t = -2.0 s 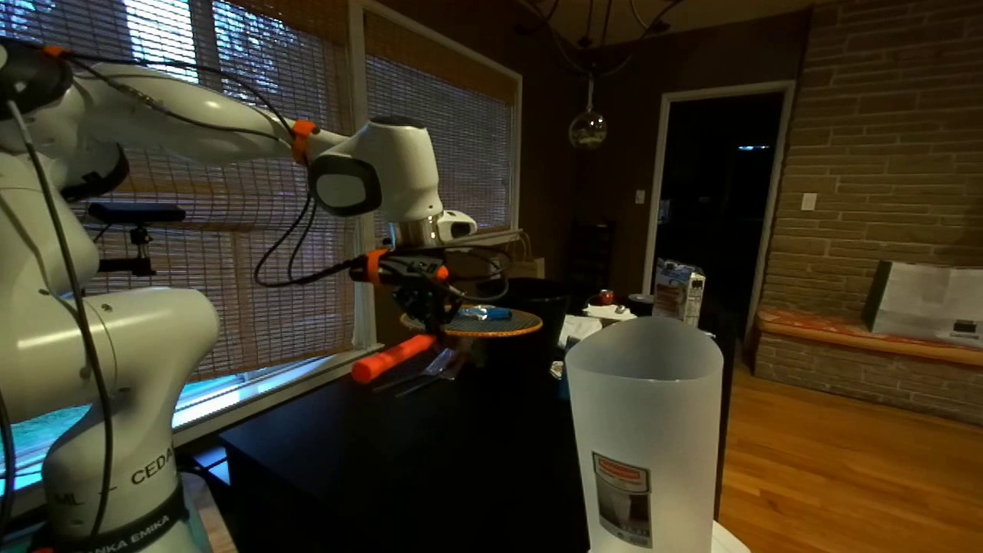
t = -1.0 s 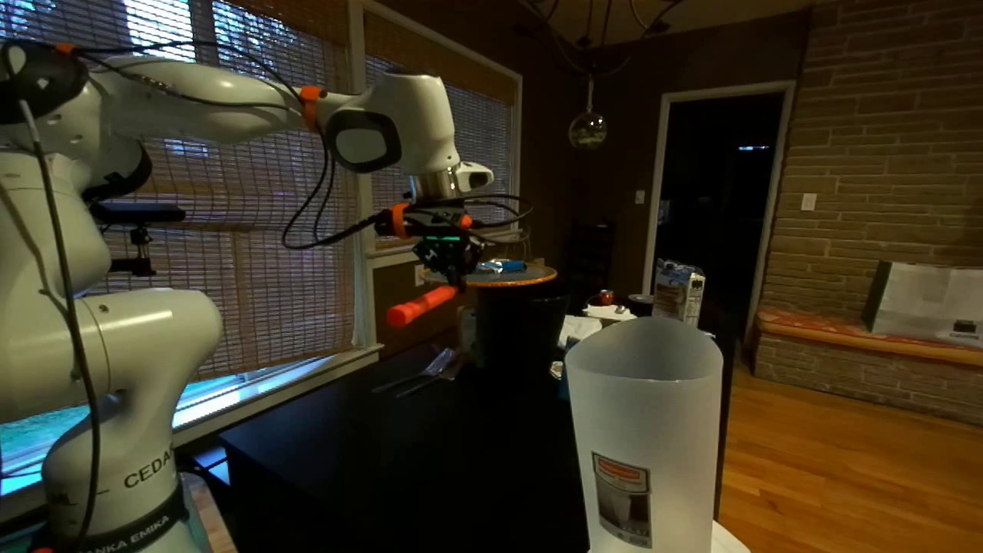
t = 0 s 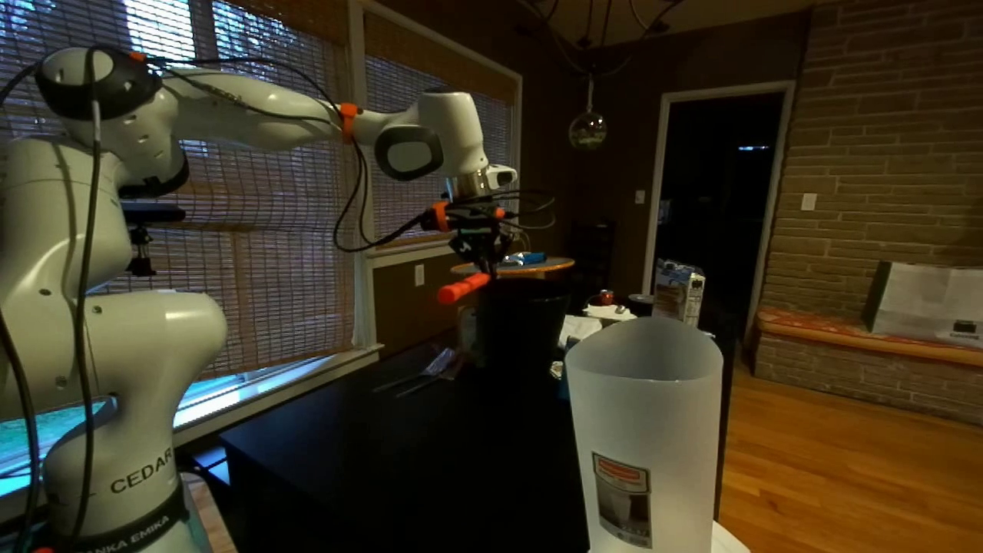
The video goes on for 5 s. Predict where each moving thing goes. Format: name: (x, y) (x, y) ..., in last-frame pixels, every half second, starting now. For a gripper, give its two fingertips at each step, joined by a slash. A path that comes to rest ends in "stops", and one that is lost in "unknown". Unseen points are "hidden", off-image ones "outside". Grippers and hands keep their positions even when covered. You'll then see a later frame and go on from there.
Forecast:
orange badminton racket: (508, 273) (526, 266) (538, 266) (542, 266) (545, 264) (550, 261) (551, 258) (549, 256) (535, 267) (508, 296) (486, 329)
blue snack wrapper: (524, 258) (541, 251) (545, 254) (539, 256) (542, 261) (538, 265) hidden hidden hidden hidden hidden
gripper: (494, 278)/(488, 278) (514, 271)/(509, 272) (526, 272)/(521, 274) (532, 270)/(527, 271) (536, 269)/(531, 272) (541, 268)/(536, 271) (542, 267)/(537, 269) (538, 264)/(533, 266) (522, 273)/(516, 274) (493, 295)/(487, 295) (467, 335)/(461, 335)

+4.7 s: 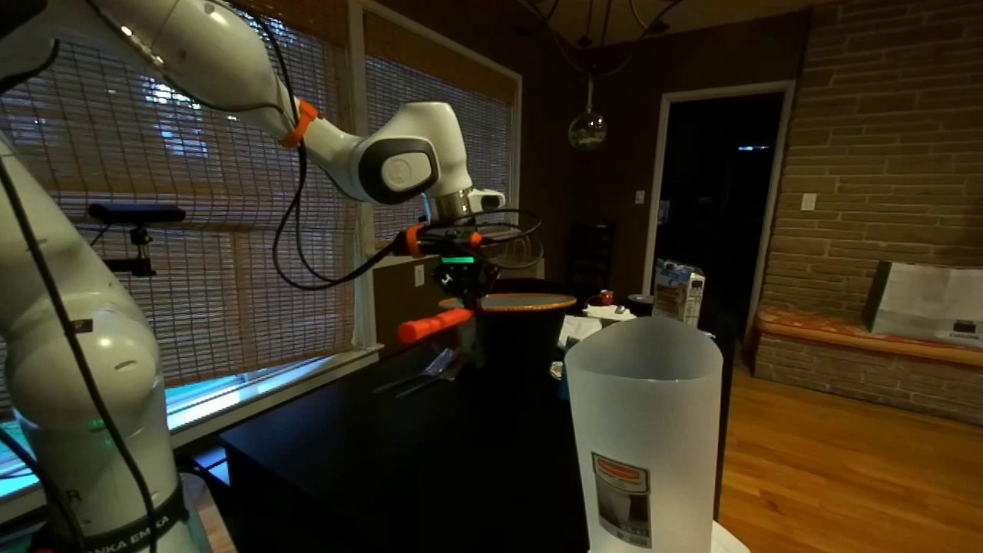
orange badminton racket: (495, 310) (479, 345) (463, 381) (454, 412) (456, 436) (455, 451) (451, 459) (447, 466) (445, 469) stops
gripper: (480, 315)/(473, 315) (460, 347)/(453, 346) (446, 378)/(439, 377) (439, 415)/(432, 414) (439, 441)/(433, 440) (434, 459)/(428, 458) (427, 475)/(420, 473) (419, 487)/(413, 485) (413, 498)/(407, 495) (409, 501)/(403, 498) (418, 503)/(392, 492)

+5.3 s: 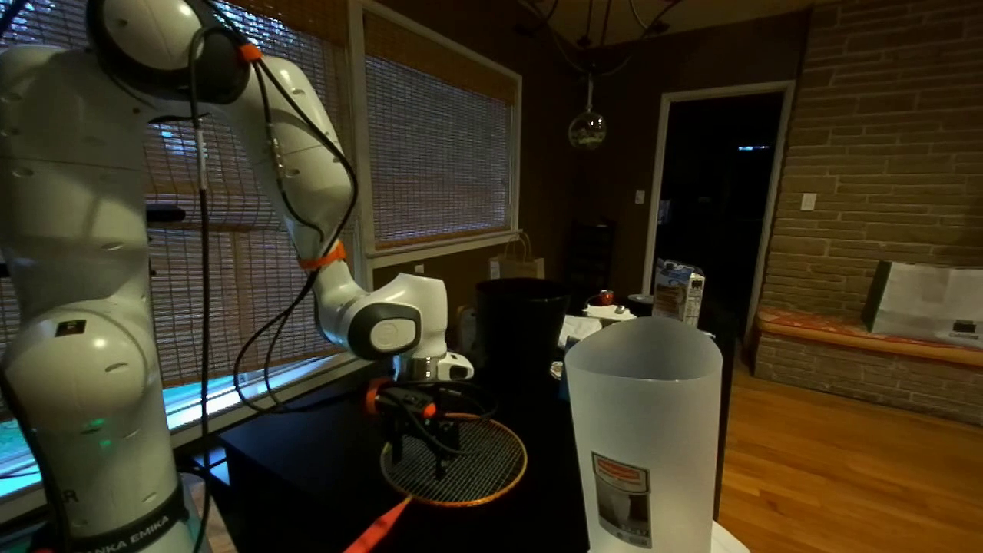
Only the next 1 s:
gripper: (439, 478)/(401, 465) (460, 408)/(419, 402) (464, 381)/(423, 377)

